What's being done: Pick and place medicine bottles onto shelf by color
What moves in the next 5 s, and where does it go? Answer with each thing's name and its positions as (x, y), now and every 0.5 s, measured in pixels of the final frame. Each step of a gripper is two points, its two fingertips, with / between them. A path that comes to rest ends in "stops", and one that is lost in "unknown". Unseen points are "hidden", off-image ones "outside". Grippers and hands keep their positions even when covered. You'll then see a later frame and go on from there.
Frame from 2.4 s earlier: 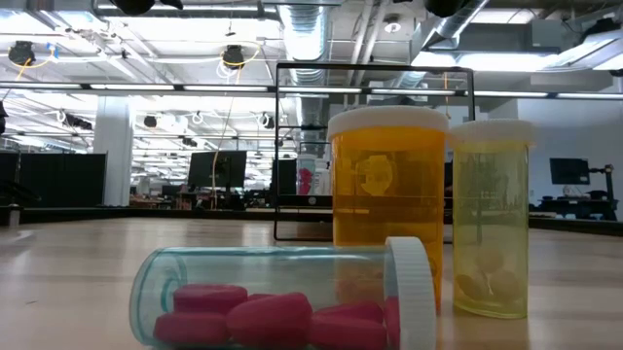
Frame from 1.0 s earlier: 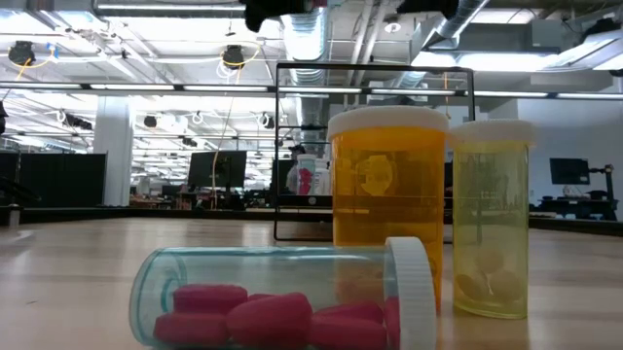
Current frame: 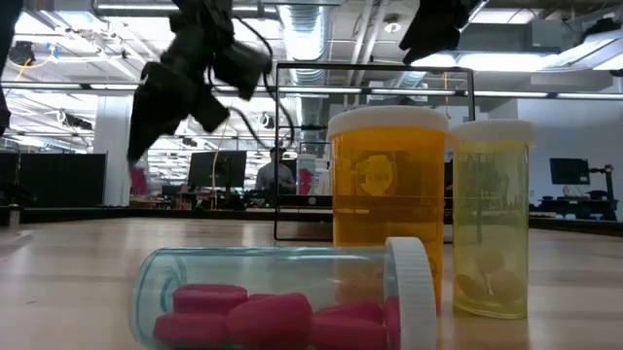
blue bottle with pink pills: (138, 176) (130, 188) (122, 199) (102, 206) (108, 205) stops
robot's left gripper: (132, 158)/(132, 155) (117, 177)/(114, 176) (119, 183)/(116, 182) (100, 189)/(97, 188) (108, 190)/(100, 189) (135, 161)/(131, 158) (146, 138)/(134, 132) (114, 173)/(102, 172) (118, 184)/(107, 184) (117, 189)/(106, 191) (121, 191)/(116, 192)

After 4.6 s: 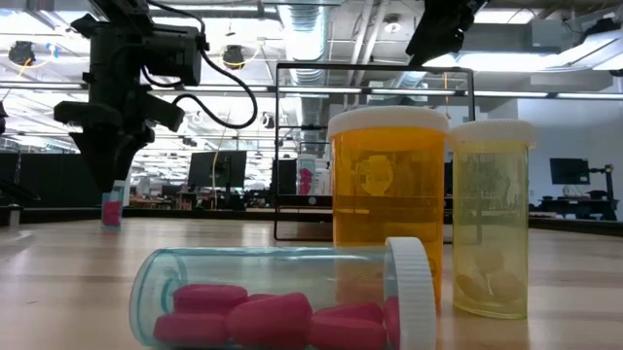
blue bottle with pink pills: (112, 205) (112, 205) (156, 173) (200, 140) (245, 124) (291, 132) (309, 151) (305, 161) (303, 165) (301, 169) (300, 171)
robot's left gripper: (117, 190)/(106, 192) (120, 191)/(116, 192) (127, 186)/(127, 185) (196, 125)/(200, 121) (255, 106)/(258, 102) (296, 111)/(301, 106) (313, 137)/(319, 133) (301, 150)/(307, 147) (302, 153)/(307, 151) (295, 155)/(302, 152) (300, 155)/(309, 153)

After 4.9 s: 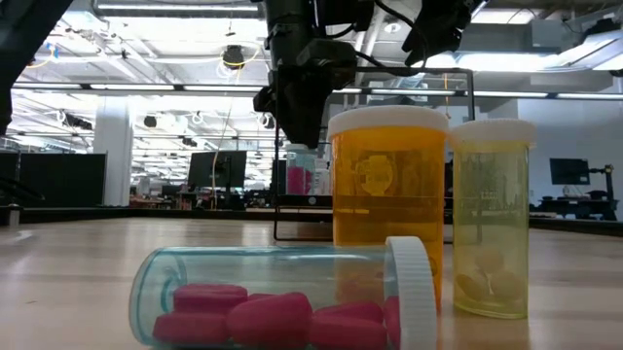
robot's left gripper: (300, 155)/(309, 153) (298, 144)/(306, 143) (263, 109)/(270, 114) (195, 108)/(198, 108) (180, 156)/(184, 156) (210, 143)/(206, 136) (165, 101)/(155, 75) (173, 78)/(164, 45) (176, 79)/(168, 47) (165, 77)/(153, 44) (157, 74)/(142, 39)
robot's right gripper: (402, 50)/(406, 65) (402, 50)/(406, 65) (402, 50)/(406, 65) (401, 50)/(406, 65) (401, 50)/(405, 65) (401, 50)/(405, 65) (388, 24)/(393, 53) outside/(454, 37) outside/(534, 108) (477, 41)/(476, 134) (463, 22)/(459, 118)

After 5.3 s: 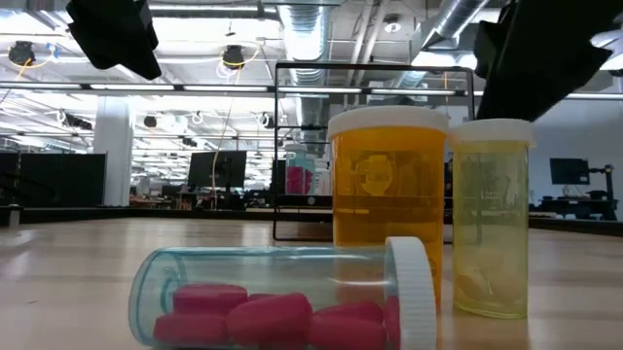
yellow pill bottle: (491, 219) (491, 219) (491, 219) (491, 219) (491, 218) (503, 206) (463, 6) hidden (390, 96) hidden (322, 140)
robot's left gripper: (156, 75)/(141, 41) (156, 76)/(142, 42) (155, 76)/(141, 42) (155, 76)/(140, 42) (155, 76)/(140, 41) (155, 76)/(140, 42) (156, 76)/(143, 41) (177, 80)/(171, 48) (192, 91)/(192, 65) (187, 95)/(185, 70) (183, 97)/(182, 72)
robot's right gripper: (480, 68)/(462, 144) (462, 87)/(444, 151) (459, 106)/(436, 156) (484, 132)/(455, 175) (477, 141)/(456, 172) (482, 139)/(467, 161) outside/(453, 3) outside (390, 76)/(394, 77) (363, 99)/(366, 100) (336, 130)/(342, 131)

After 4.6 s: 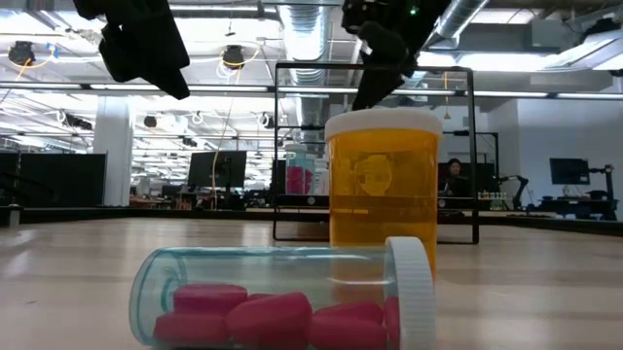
robot's left gripper: (185, 96)/(183, 70) (182, 98)/(180, 73) (180, 99)/(178, 75) (180, 100)/(179, 75) (179, 100)/(178, 75) (178, 100)/(178, 75) (175, 101)/(173, 75) (170, 105)/(168, 80) stops
robot's right gripper: (356, 109)/(360, 110) (333, 138)/(339, 138) (347, 144)/(352, 144) (346, 149)/(351, 149) (344, 144)/(349, 145) (342, 146)/(349, 148) (338, 162)/(348, 164) (335, 166)/(345, 168) (327, 147)/(341, 150) (361, 84)/(370, 92) outside

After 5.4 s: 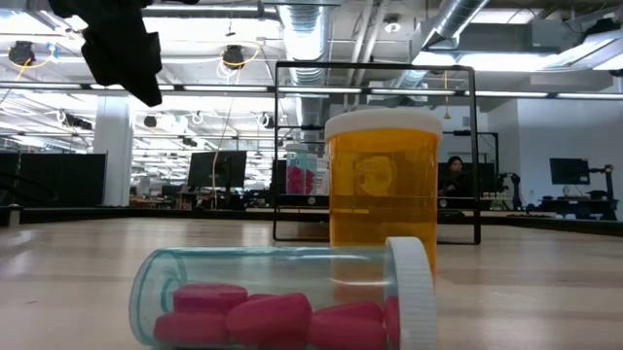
large orange pill bottle: (383, 206) (383, 206) (383, 206) (383, 206) (381, 206) (377, 205) (373, 204) (363, 198) (371, 158) hidden (423, 20)
robot's left gripper: (158, 103)/(150, 76) (137, 87)/(128, 51) (145, 87)/(139, 52) (147, 88)/(141, 55) (146, 88)/(140, 54) (146, 88)/(141, 55) (146, 88)/(141, 55) (145, 89)/(140, 55) (144, 90)/(139, 57) stops
robot's right gripper: outside outside outside outside (397, 87)/(358, 129) (380, 131)/(355, 160) (383, 135)/(357, 162) (378, 134)/(358, 157) (380, 2)/(356, 66) outside (420, 42)/(426, 48)

